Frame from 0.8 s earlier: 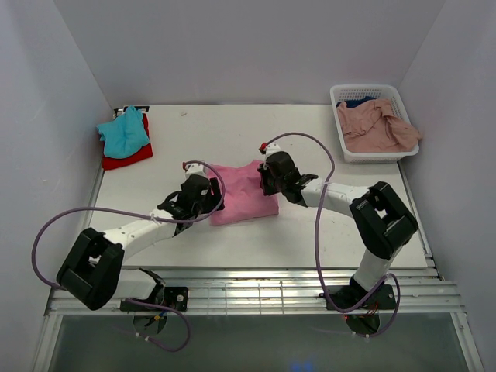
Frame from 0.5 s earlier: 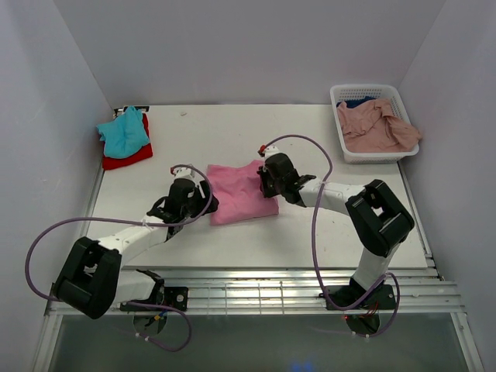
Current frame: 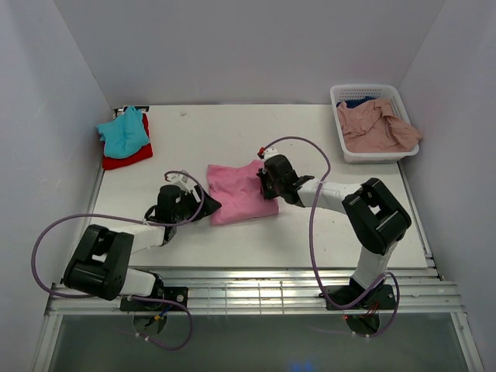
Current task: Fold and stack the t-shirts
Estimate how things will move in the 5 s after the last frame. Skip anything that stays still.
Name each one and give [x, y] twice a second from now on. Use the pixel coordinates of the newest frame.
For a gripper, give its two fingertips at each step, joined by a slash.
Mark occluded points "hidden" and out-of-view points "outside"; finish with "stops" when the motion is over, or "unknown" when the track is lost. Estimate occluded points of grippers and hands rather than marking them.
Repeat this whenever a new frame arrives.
folded pink t-shirt: [243, 193] [243, 192] [244, 191] [246, 187] [230, 171] [200, 147] [171, 127] [151, 118] [138, 112] [133, 110] [129, 113]
robot's left gripper: [207, 210]/[221, 205] [222, 204]/[232, 199] [235, 196]/[245, 193] [241, 196]/[241, 196] [218, 148]/[219, 148] [189, 147]/[189, 147] [157, 118]/[158, 118] [138, 101]/[138, 101] [120, 105]/[121, 105] [117, 103]/[117, 103] [112, 108]/[112, 108]
robot's right gripper: [261, 190]/[261, 190] [261, 193]/[261, 193] [259, 193]/[259, 193] [258, 194]/[258, 194] [263, 191]/[265, 190] [268, 200]/[270, 200] [267, 201]/[268, 201] [266, 202]/[267, 202] [265, 205]/[266, 204] stops

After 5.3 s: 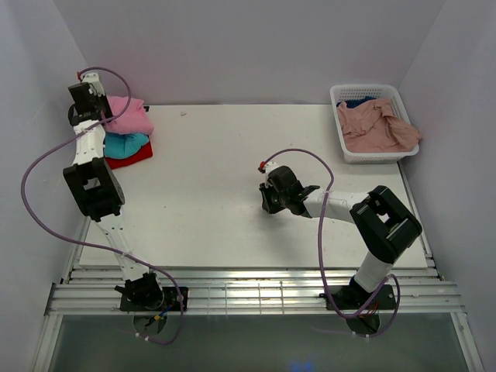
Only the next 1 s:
robot's left gripper: [107, 114]/[108, 113] [101, 130]/[105, 129] [99, 120]/[117, 116]

